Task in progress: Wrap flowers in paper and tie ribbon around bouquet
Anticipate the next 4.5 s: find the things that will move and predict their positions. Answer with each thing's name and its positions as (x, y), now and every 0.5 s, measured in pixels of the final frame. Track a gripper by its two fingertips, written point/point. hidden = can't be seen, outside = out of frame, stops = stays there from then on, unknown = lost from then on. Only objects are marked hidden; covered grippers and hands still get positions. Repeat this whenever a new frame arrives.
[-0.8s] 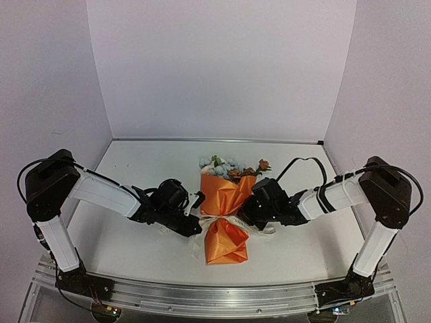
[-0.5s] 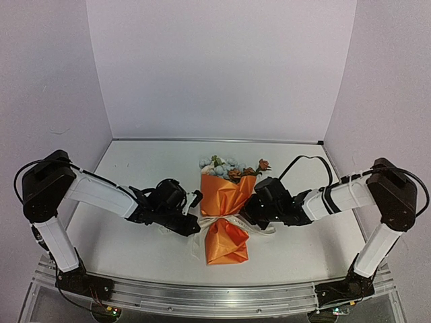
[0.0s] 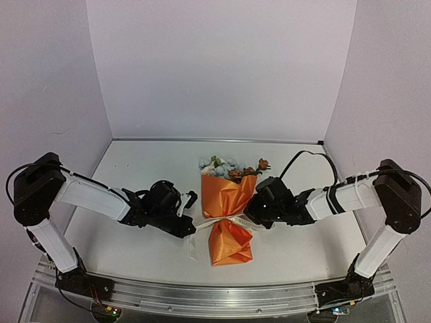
left gripper: (195, 229)/(195, 232) (194, 231)/(192, 234) (193, 231)/(192, 235) (193, 231)/(193, 235) (191, 231)/(190, 234) (189, 227)/(188, 230) (189, 205)/(188, 209) (178, 156)/(177, 158) (165, 132)/(165, 135) (163, 133)/(163, 136)
right gripper: (244, 212)/(246, 215) (249, 214)/(251, 217) (257, 215)/(259, 218) (262, 215)/(264, 219) (263, 213)/(265, 216) (264, 210)/(267, 213) (270, 207)/(276, 210) (286, 203)/(291, 206) (298, 203)/(303, 205) (298, 205)/(303, 207)

